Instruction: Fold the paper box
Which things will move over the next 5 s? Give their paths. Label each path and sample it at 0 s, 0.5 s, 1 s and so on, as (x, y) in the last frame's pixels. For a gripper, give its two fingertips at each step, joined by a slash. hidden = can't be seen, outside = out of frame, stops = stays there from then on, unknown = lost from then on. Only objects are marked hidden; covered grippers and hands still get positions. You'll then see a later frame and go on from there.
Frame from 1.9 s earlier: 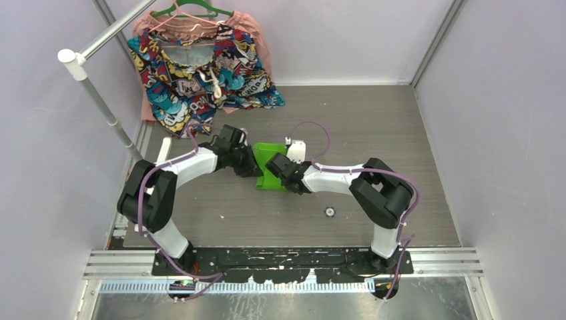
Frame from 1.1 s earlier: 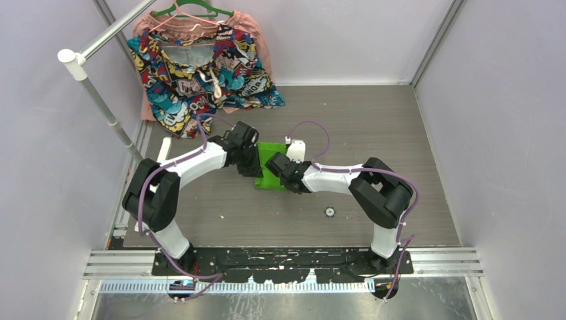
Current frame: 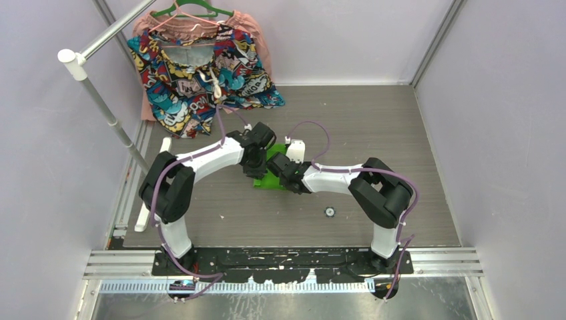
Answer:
robot's left gripper: (258, 178)/(260, 178) (257, 177)/(259, 178) (255, 177)/(257, 178) (253, 175)/(259, 176) (252, 178)/(257, 179) (245, 168)/(251, 167) (246, 181)/(251, 179) (249, 179)/(254, 177) (251, 179)/(256, 177) stops

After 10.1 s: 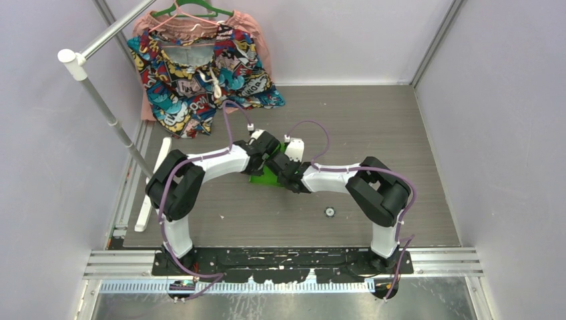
robot's right gripper: (285, 176)/(287, 176) (282, 176)/(288, 176) (284, 176)/(284, 176) (284, 175)/(288, 175) (284, 176)/(291, 176) (281, 179)/(287, 179) (282, 179)/(282, 179) (278, 178)/(291, 176) (279, 177)/(290, 176) (278, 176)/(290, 174) (276, 169)/(288, 168)

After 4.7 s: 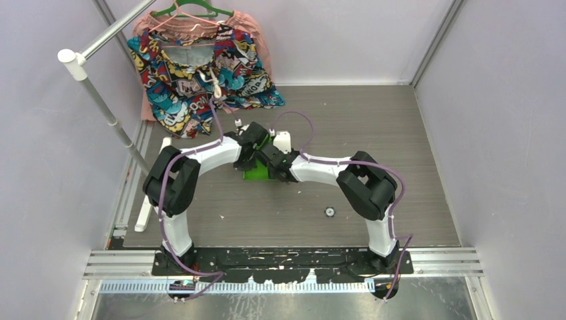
green paper box: (260, 159) (264, 162) (264, 163) (265, 164) (266, 165) (265, 166) (262, 167) (261, 169) (262, 170) (266, 173) (269, 176)
robot's left gripper: (246, 170)/(247, 170) (250, 173)/(251, 173) (249, 174)/(250, 174) (249, 176)/(252, 176) (250, 177)/(255, 177) (250, 177)/(253, 177) (244, 179)/(248, 179) (243, 180)/(246, 180) (245, 182)/(248, 181) (247, 176)/(251, 176) (247, 177)/(250, 177)
robot's right gripper: (276, 172)/(287, 171) (278, 167)/(285, 167) (280, 168)/(283, 168) (283, 170)/(284, 170) (285, 170)/(287, 169) (283, 171)/(288, 170) (278, 174)/(285, 173) (277, 177)/(278, 177) (279, 177)/(281, 177) (283, 182)/(285, 181) (286, 181)/(290, 180)

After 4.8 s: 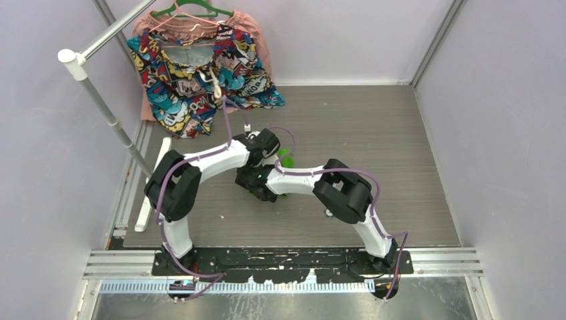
green paper box: (270, 174) (268, 179) (267, 182) (264, 183) (263, 184) (263, 184) stops
robot's left gripper: (246, 176)/(249, 177) (251, 179)/(254, 179) (252, 185)/(256, 185) (251, 186)/(255, 187) (243, 182)/(247, 183) (241, 178)/(245, 178) (234, 178)/(239, 177) (232, 171)/(239, 171) (229, 192)/(235, 192) (232, 200)/(238, 199) (232, 193)/(237, 192)
robot's right gripper: (287, 181)/(288, 181) (286, 184)/(294, 182) (282, 188)/(291, 186) (280, 190)/(290, 188) (266, 186)/(275, 184) (256, 195)/(266, 193) (249, 200)/(259, 197) (268, 190)/(279, 188) (278, 193)/(290, 191) stops

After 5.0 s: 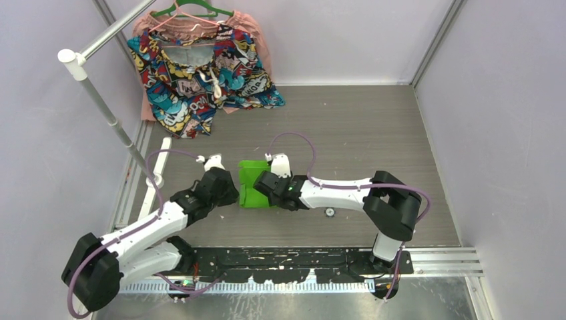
green paper box: (258, 184) (258, 184) (257, 183) (256, 183) (259, 182) (263, 179) (267, 177) stops
robot's left gripper: (232, 193)/(238, 192) (238, 195)/(243, 194) (241, 194)/(246, 194) (241, 195)/(243, 194) (243, 192)/(245, 192) (246, 189)/(247, 189) (253, 186)/(254, 186) (253, 186)/(254, 186) (251, 186)/(253, 187) (248, 191)/(253, 192) (249, 186)/(255, 187)
robot's right gripper: (275, 196)/(286, 193) (272, 196)/(283, 194) (270, 197)/(281, 195) (269, 197)/(280, 195) (270, 197)/(281, 195) (274, 197)/(286, 196) (278, 193)/(293, 191) (285, 189)/(301, 186) (293, 173)/(309, 174) (297, 176)/(312, 178) (301, 173)/(315, 176)

